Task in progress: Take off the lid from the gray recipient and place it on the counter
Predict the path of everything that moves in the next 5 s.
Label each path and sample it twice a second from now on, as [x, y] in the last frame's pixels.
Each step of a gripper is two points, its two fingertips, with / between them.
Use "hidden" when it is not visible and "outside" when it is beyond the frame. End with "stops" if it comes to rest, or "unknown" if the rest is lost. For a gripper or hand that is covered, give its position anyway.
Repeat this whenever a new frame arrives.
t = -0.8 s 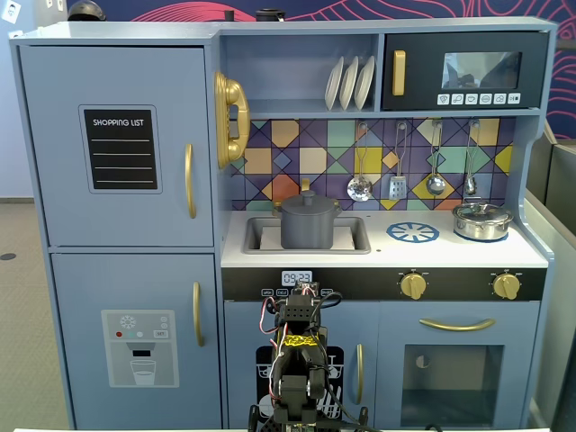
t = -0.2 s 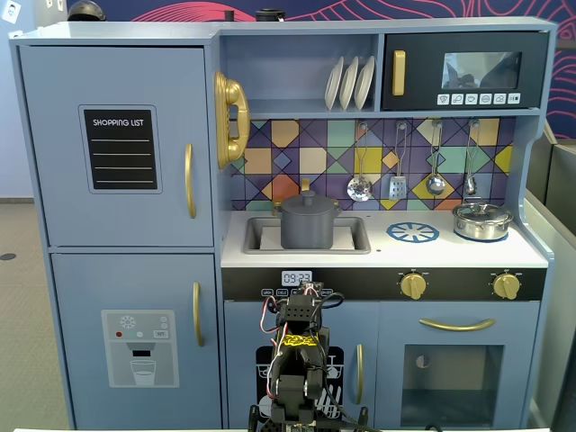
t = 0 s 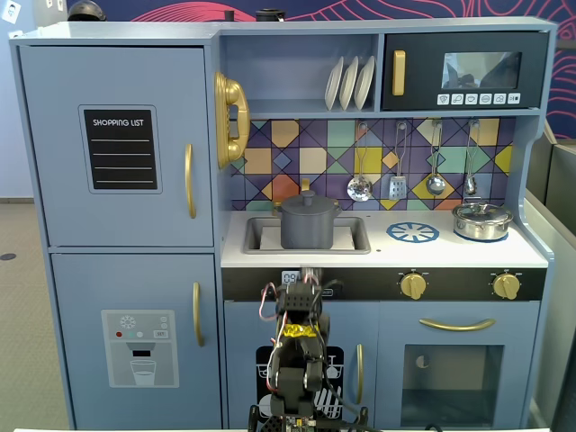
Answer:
gray pot lid: [308, 203] [308, 203] [308, 203] [308, 203] [308, 203] [308, 203] [316, 195] [362, 189] [395, 208] [406, 239] [406, 240]
black robot gripper: [302, 300]/[311, 300] [302, 252]/[322, 252] [301, 203]/[332, 203] [302, 199]/[330, 200] [303, 197]/[325, 197] [303, 196]/[317, 195] [311, 189]/[321, 187] [356, 184]/[366, 184] [389, 201]/[399, 203] [401, 230]/[411, 233] [401, 231]/[413, 235]

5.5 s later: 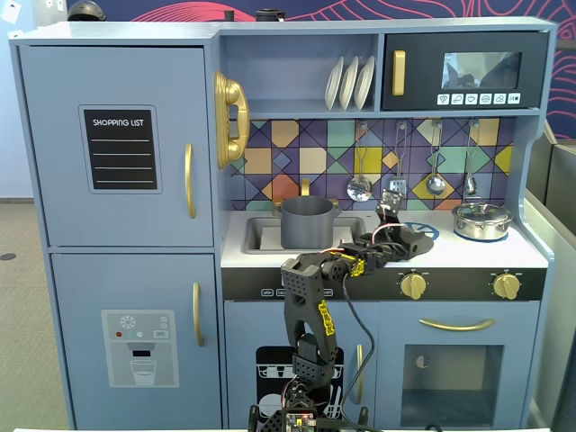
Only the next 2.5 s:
black robot gripper: [401, 232]/[415, 237] [358, 224]/[373, 229] [303, 278]/[332, 273] [303, 290]/[324, 286] [302, 301]/[315, 299] [301, 312]/[307, 312]

